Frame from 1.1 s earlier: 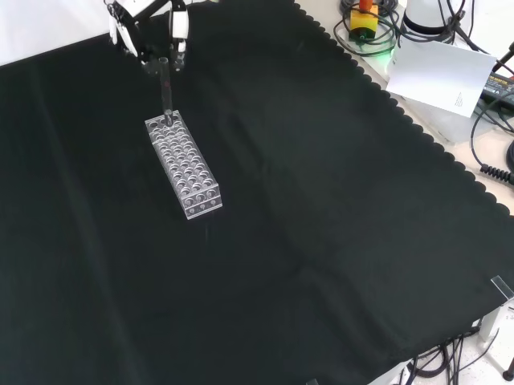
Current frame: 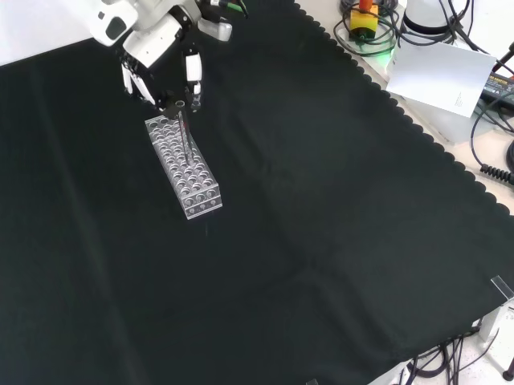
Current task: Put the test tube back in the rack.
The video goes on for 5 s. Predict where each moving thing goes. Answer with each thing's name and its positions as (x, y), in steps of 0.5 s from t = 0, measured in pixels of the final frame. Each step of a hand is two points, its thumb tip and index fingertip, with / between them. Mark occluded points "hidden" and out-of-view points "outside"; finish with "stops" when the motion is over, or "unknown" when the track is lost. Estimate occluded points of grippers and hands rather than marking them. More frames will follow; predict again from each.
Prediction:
clear test tube: (185, 133) (185, 146) (185, 153) (186, 157) (187, 158) (188, 159) (189, 161) (192, 164) (194, 167) (196, 171) (197, 174)
white and black robot hand: (193, 108)/(171, 113) (193, 121)/(172, 127) (192, 129)/(171, 137) (194, 134)/(173, 141) (194, 136)/(173, 143) (194, 137)/(173, 144) (195, 139)/(175, 146) (198, 142)/(178, 149) (201, 145)/(181, 153) (203, 148)/(184, 156) (205, 151)/(185, 159)

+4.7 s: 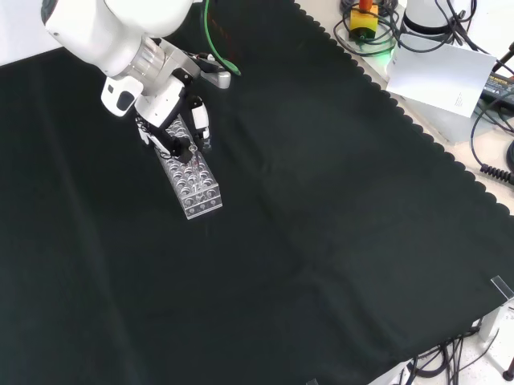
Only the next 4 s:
clear test tube: (197, 172) (198, 176) (199, 179) (199, 181) (200, 184) (201, 187) stops
clear acrylic test tube rack: (183, 164) (183, 164) (183, 164) (183, 165) (182, 167) (178, 170) (175, 171) stops
white and black robot hand: (204, 149)/(185, 157) (205, 153)/(186, 161) (206, 156)/(187, 164) (206, 159)/(188, 167) (207, 162)/(189, 171) (210, 164)/(184, 176) (214, 163)/(167, 184) (216, 156)/(153, 183) (214, 144)/(145, 169)

